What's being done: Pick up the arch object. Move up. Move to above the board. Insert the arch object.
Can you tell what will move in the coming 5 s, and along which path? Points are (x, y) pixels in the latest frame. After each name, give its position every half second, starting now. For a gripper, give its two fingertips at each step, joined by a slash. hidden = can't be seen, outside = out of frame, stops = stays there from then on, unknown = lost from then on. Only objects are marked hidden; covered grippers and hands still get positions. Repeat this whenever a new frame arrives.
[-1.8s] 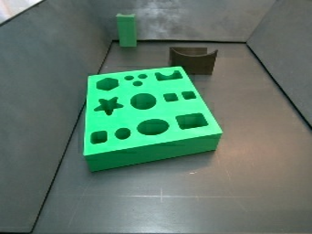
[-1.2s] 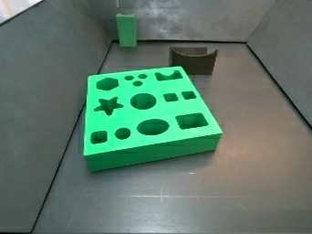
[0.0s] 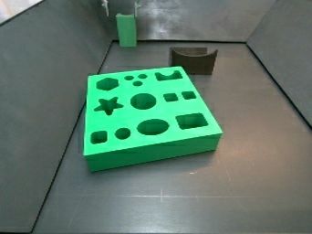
green arch block: (127, 30) (126, 30) (126, 30) (128, 29) (129, 29) (129, 25) (129, 15) hidden hidden hidden hidden
gripper: (135, 16)/(111, 16) (137, 22)/(113, 22) (140, 28)/(117, 27) (134, 27)/(123, 27) (135, 27)/(124, 26) (136, 22)/(125, 22) (135, 11)/(124, 12) outside outside outside outside

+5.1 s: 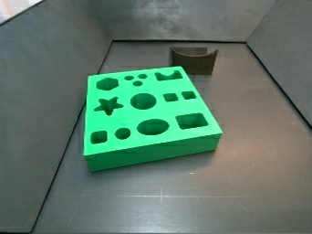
green arch block: hidden hidden hidden hidden (156, 0) (154, 5) (162, 27) (171, 45) (171, 52) stops
gripper: outside outside outside outside outside outside (169, 22)/(152, 24) (180, 42)/(164, 44) (180, 49)/(164, 51) (180, 50)/(164, 51) (182, 51)/(167, 52)

